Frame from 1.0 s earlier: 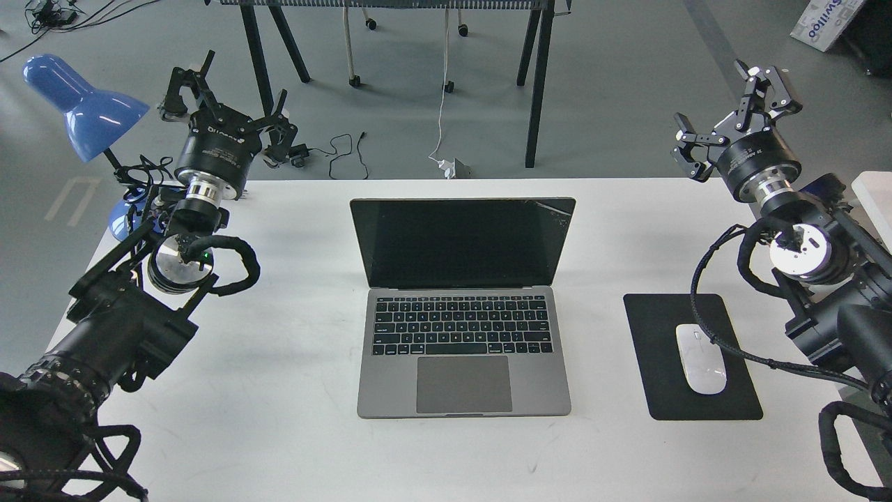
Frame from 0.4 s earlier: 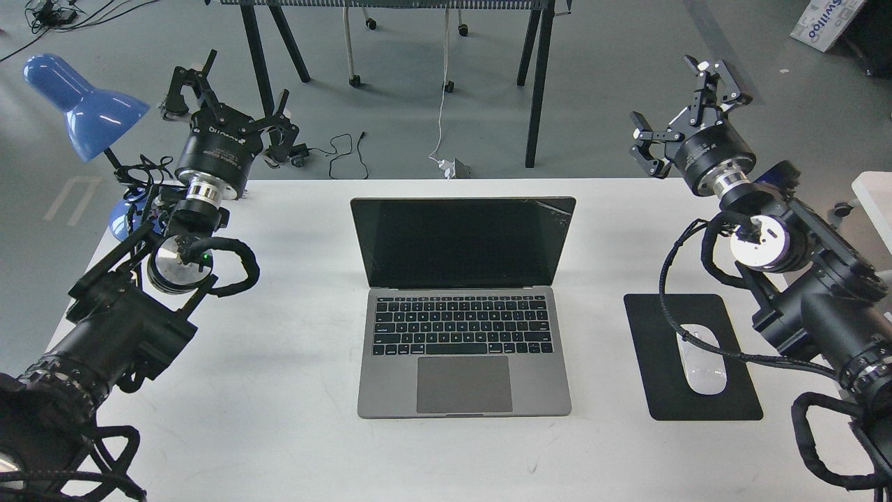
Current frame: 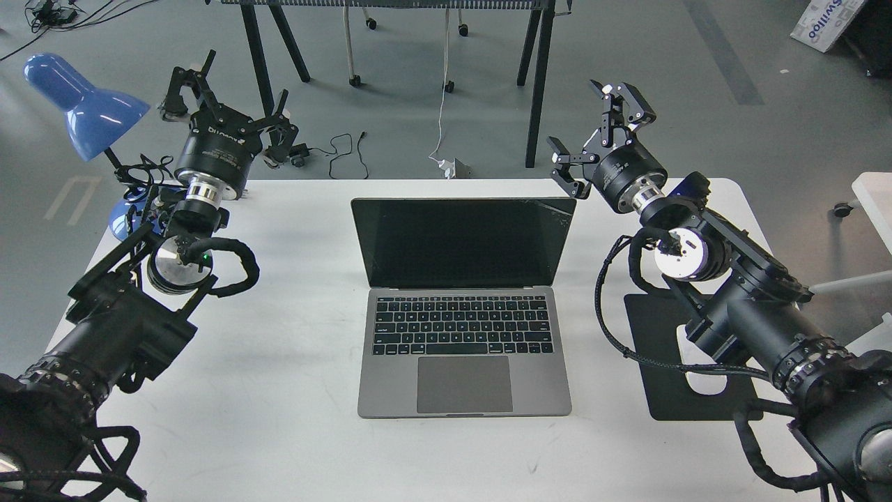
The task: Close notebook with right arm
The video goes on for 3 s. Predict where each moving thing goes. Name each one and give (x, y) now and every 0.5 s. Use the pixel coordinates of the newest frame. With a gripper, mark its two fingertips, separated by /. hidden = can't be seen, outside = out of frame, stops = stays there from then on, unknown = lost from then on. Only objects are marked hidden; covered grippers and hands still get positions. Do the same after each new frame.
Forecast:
grey laptop: (463, 305) (463, 318) (463, 346) stops
robot's right gripper: (588, 84)/(550, 136) (571, 116)/(538, 169) (567, 171)/(540, 224) (548, 236)/(530, 289) (538, 287)/(530, 338) (541, 298)/(535, 349) (643, 141)/(605, 193)

